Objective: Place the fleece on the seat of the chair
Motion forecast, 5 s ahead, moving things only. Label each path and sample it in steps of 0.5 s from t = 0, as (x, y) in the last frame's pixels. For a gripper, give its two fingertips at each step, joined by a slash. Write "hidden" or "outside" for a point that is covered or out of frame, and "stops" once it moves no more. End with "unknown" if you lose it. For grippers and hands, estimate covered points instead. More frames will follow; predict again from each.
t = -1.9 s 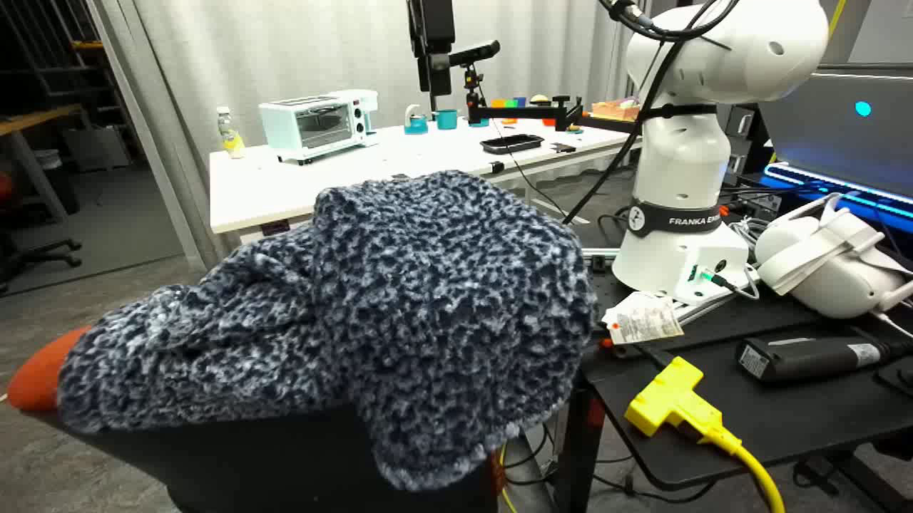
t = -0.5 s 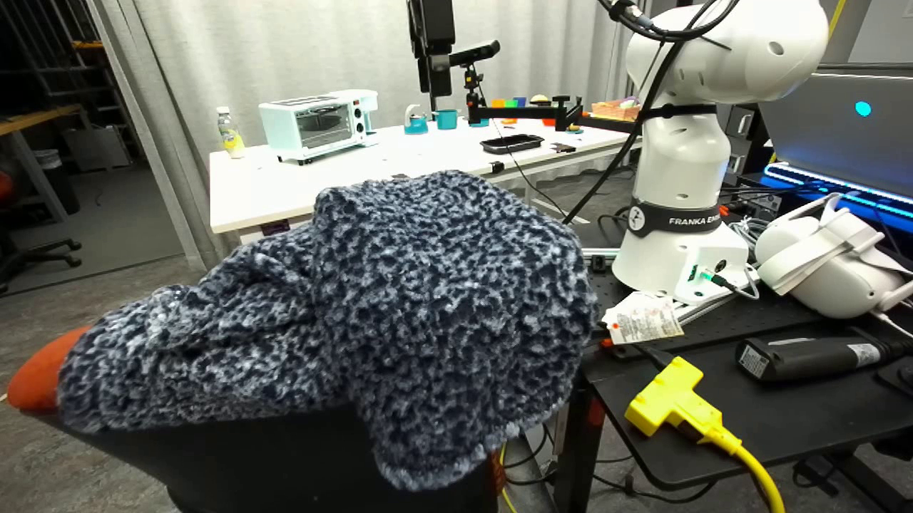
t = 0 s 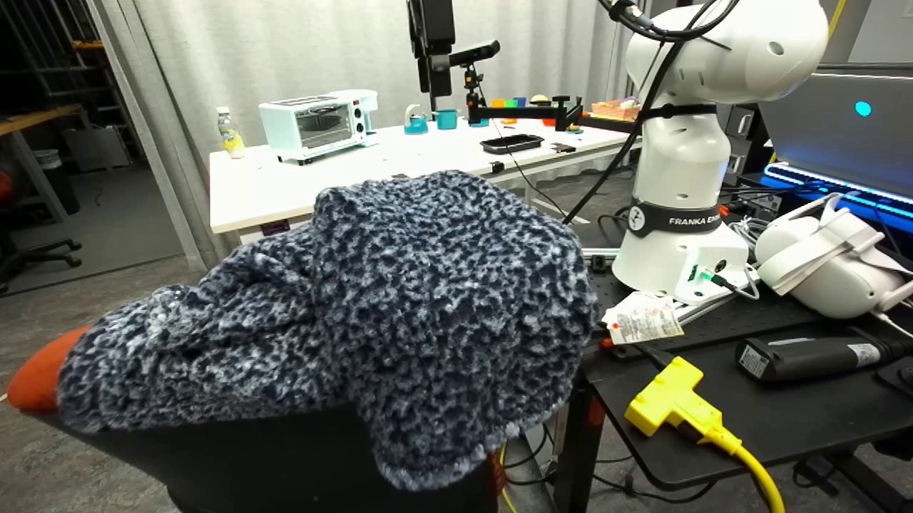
gripper: (429, 91)/(440, 97) (427, 91)/(441, 97) (403, 87)/(425, 95) (392, 95)/(421, 99) (393, 97)/(423, 101) (391, 97)/(426, 102) (386, 101)/(427, 97) (439, 6)/outside outside (467, 55)/(574, 24) (480, 145)/(583, 138)

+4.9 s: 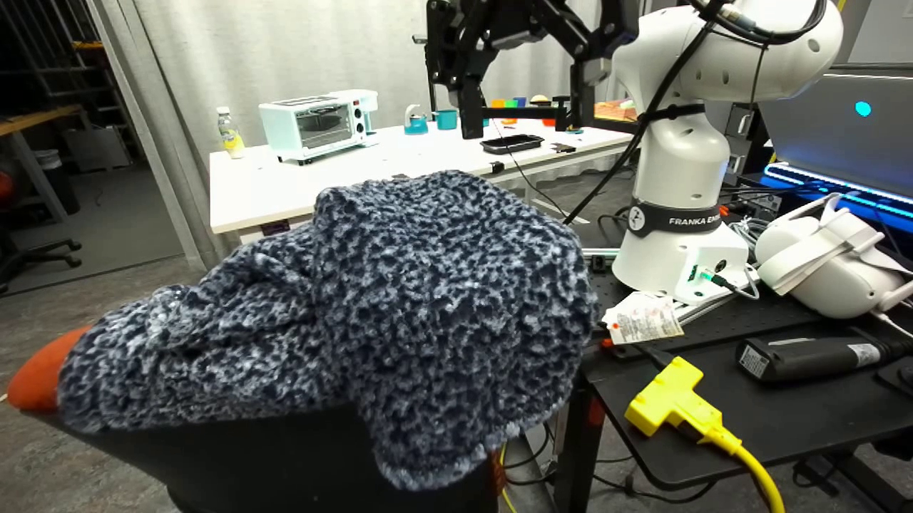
blue-grey mottled fleece: (364, 316) (364, 316) (364, 316) (362, 317) (359, 318) (320, 260) (293, 203) (288, 176) (315, 199) (344, 284) hidden
gripper: (475, 137)/(575, 128) (516, 178)/(633, 178) (484, 220)/(596, 236) (485, 260)/(567, 275) (488, 260)/(507, 264) (379, 103)/(384, 104) outside outside (299, 45)/(300, 46) (333, 90)/(336, 93) (337, 92)/(349, 105)

